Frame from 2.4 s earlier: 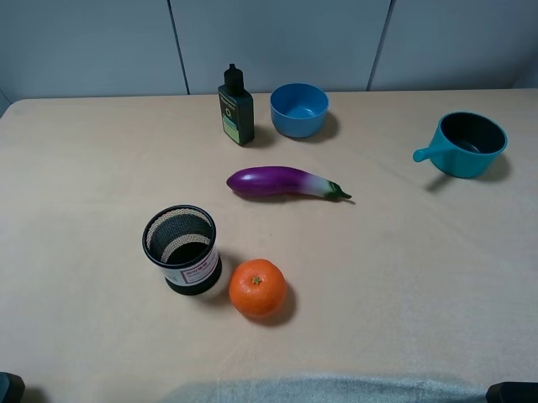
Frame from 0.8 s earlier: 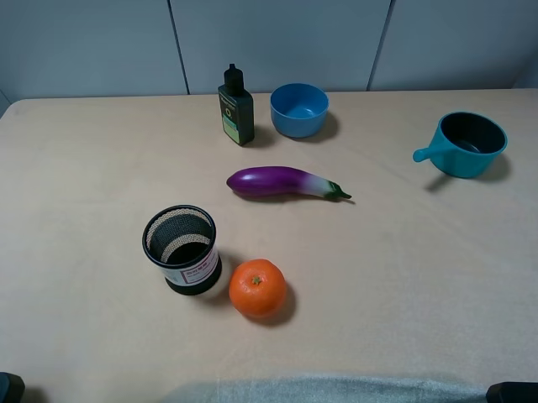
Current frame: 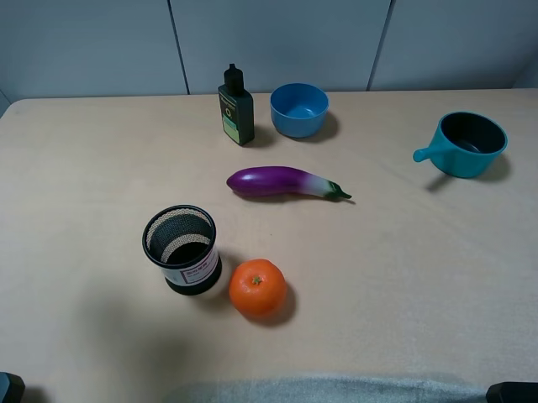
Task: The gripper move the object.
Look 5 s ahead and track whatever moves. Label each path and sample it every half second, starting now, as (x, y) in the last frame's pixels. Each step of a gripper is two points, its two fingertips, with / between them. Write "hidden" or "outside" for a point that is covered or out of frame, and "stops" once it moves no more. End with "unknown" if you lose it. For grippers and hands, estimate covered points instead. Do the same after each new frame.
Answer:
black robot gripper: outside (73, 146)/(55, 94) (140, 142)/(134, 94) (200, 152)/(198, 107) (229, 171)/(226, 127) (250, 184)/(244, 142) (261, 193)/(254, 151) (271, 201)/(263, 158) (280, 209)/(272, 166) (277, 200)/(272, 174) (277, 200)/(272, 174)

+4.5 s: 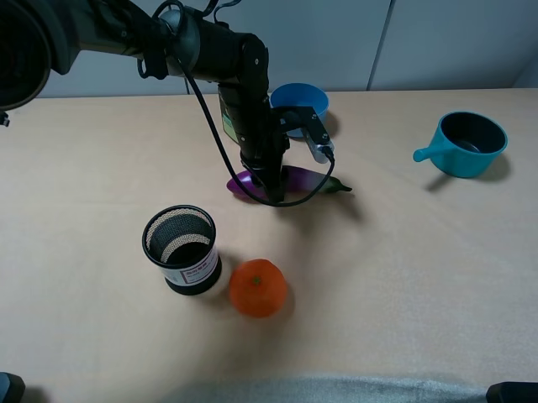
purple eggplant: (286, 182) (286, 181) (294, 163) (308, 147) (342, 138) (396, 133) (433, 134) (459, 151) (461, 166) (459, 174) (454, 180)
black robot gripper: (277, 200)/(272, 174) (278, 199)/(273, 173) (286, 182)/(279, 154) (301, 168)/(293, 139) (339, 160)/(325, 131) (402, 160)/(379, 128) (439, 168)/(412, 133) (467, 190)/(436, 154) (470, 205)/(439, 171) (468, 212)/(437, 180) (466, 217)/(434, 185)

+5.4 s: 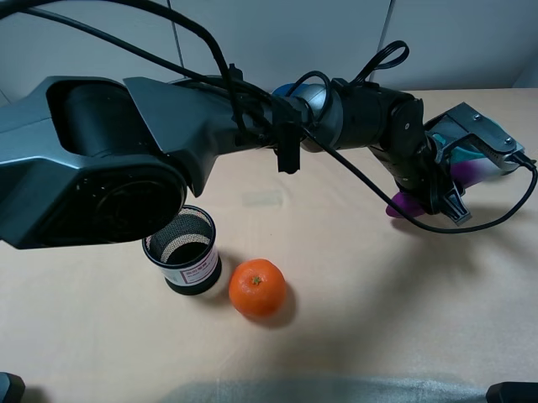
purple eggplant: (451, 185) (448, 193) (440, 208) stops
black robot gripper: (464, 221)/(432, 190) (465, 224)/(429, 193) (467, 222)/(419, 188) (463, 219)/(415, 183) (447, 200)/(397, 157) (431, 181)/(378, 130) (416, 154)/(359, 97) (397, 89)/(332, 32) (329, 48)/(270, 0) (195, 40)/(158, 0) (86, 50)/(67, 0)

